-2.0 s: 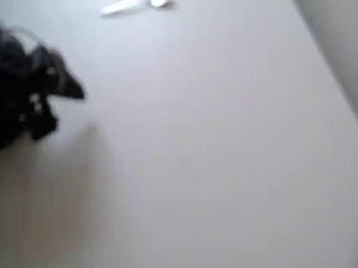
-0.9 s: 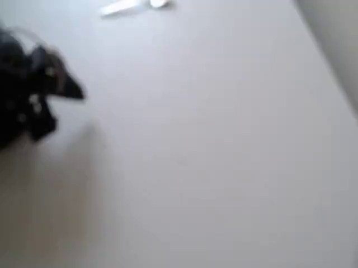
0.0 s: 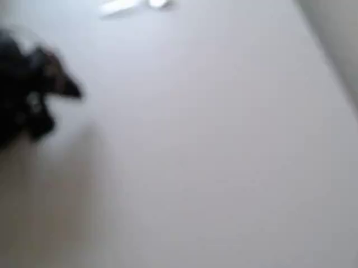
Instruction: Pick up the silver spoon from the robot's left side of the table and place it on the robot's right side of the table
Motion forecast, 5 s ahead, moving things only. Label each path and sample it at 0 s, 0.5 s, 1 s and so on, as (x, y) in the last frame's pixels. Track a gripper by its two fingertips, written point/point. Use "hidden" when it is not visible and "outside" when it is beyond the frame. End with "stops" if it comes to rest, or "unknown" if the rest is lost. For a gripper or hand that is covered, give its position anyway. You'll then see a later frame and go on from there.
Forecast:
silver spoon: (139, 6) (139, 6) (139, 6) (139, 6) (141, 12) (144, 19) (147, 26) (153, 81) (159, 135) (162, 159) (163, 161)
black gripper: (82, 98)/(81, 93) (81, 98)/(81, 93) (66, 68)/(63, 63) (73, 33)/(67, 20) (94, 32)/(90, 21) (115, 31)/(113, 22) (136, 30)/(135, 23) (128, 85)/(128, 78) (120, 140)/(121, 132) (113, 167)/(121, 152) (89, 105)/(97, 83)

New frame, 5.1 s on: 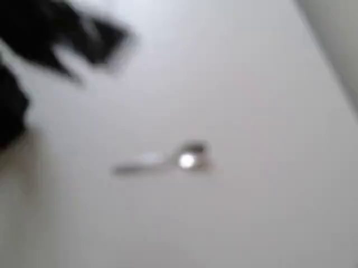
black gripper: (82, 84)/(88, 60) (56, 52)/(56, 44) (63, 79)/(62, 74) (78, 119)/(77, 115) stops

